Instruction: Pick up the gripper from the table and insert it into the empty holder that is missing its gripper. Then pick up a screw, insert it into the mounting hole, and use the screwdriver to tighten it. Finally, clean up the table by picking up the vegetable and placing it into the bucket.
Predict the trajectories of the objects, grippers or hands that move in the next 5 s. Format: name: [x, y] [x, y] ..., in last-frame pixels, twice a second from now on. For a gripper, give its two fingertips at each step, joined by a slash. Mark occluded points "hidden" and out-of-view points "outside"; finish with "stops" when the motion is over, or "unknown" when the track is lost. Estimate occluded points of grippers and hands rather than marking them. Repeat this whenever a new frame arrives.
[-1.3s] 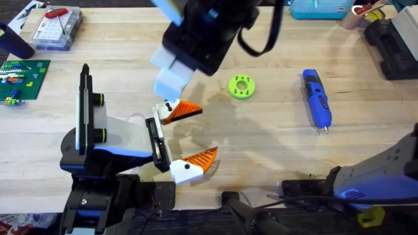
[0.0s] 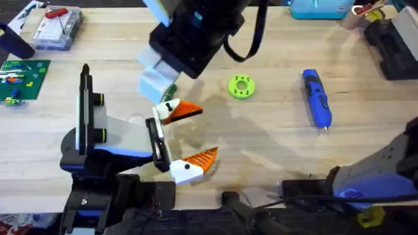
right gripper: [163, 89]/[160, 84] [160, 100]/[158, 94] [159, 109]/[157, 104] [163, 108]/[161, 103] [164, 108]/[161, 103] [164, 109]/[162, 105] stops

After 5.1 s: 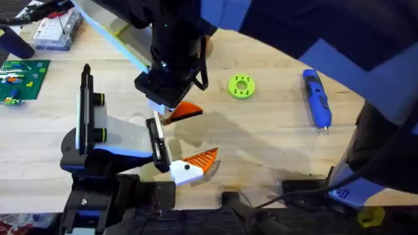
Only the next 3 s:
right gripper: [167, 110]/[165, 105] [167, 110]/[165, 106] [167, 110]/[165, 106] [165, 115]/[160, 104] [167, 114]/[163, 102] [172, 112]/[168, 100] [176, 110]/[172, 98]

